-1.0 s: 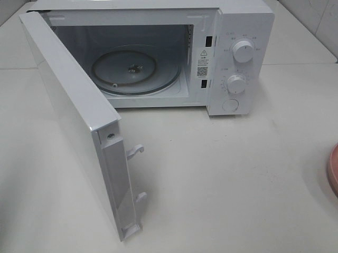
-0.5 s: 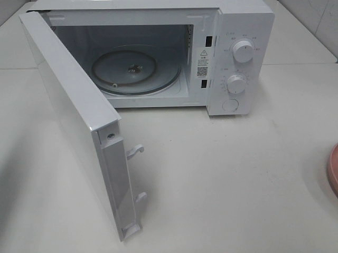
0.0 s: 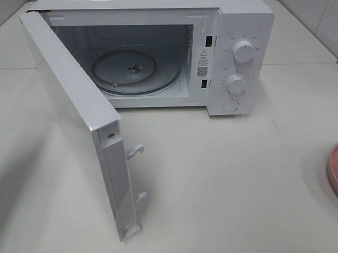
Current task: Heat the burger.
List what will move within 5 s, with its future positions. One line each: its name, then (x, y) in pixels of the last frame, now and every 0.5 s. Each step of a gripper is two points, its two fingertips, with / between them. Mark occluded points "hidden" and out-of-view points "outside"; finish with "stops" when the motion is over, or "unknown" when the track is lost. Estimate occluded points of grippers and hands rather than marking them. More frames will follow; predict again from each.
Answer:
white microwave door: (80, 120) (90, 115) (109, 95) (127, 76) (127, 74) (128, 70) (128, 68) stops
black robot gripper: outside outside (61, 67)/(61, 93) (91, 63)/(91, 87) (120, 63)/(123, 85) (149, 63)/(154, 85) (171, 63)/(179, 81) (183, 60)/(194, 76) (206, 75)/(203, 96) (201, 116)/(183, 139) (142, 138)/(107, 144)

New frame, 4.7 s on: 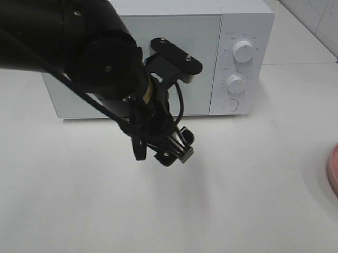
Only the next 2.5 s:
black robot gripper: (189, 137)/(167, 159) (111, 138)/(67, 134) outside outside outside outside

